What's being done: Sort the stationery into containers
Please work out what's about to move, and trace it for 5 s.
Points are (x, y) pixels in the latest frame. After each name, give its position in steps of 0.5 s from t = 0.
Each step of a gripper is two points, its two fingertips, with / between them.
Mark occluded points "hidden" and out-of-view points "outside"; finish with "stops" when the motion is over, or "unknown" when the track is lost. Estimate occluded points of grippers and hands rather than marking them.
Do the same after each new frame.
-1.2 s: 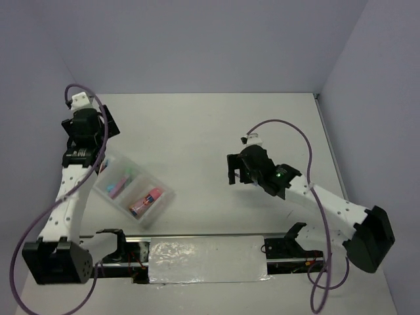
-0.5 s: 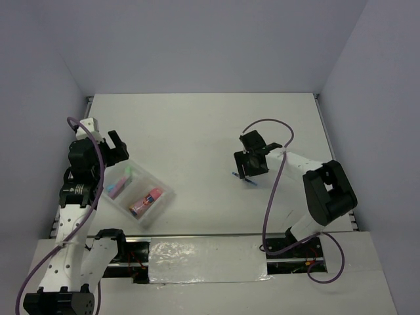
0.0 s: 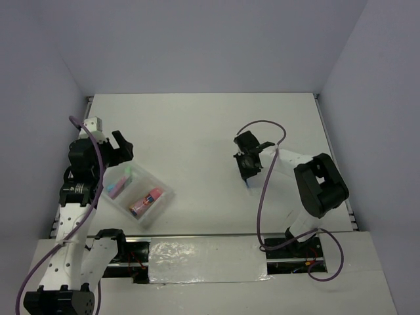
blue pen: (244, 177) (203, 180) (185, 175) (157, 168) (110, 157) hidden hidden hidden (104, 165) stops
robot's left gripper: (109, 149)/(131, 144) (169, 166)/(180, 164) (179, 160)/(182, 159) (157, 142)/(158, 142) (78, 151)/(79, 151) (67, 146)/(68, 145) (73, 147)/(77, 146) (71, 149)/(90, 143) (81, 141)/(108, 133) (87, 195)/(112, 190) (62, 213)/(87, 206)
robot's right gripper: (244, 178)/(244, 178) (198, 172)/(198, 172) (180, 172)/(181, 172) (180, 172)/(196, 165) (218, 176)/(234, 168) (218, 186)/(233, 176) (219, 188)/(234, 177) (222, 188)/(238, 177) (249, 167)/(270, 160) (305, 178)/(327, 174) (300, 188)/(321, 183)

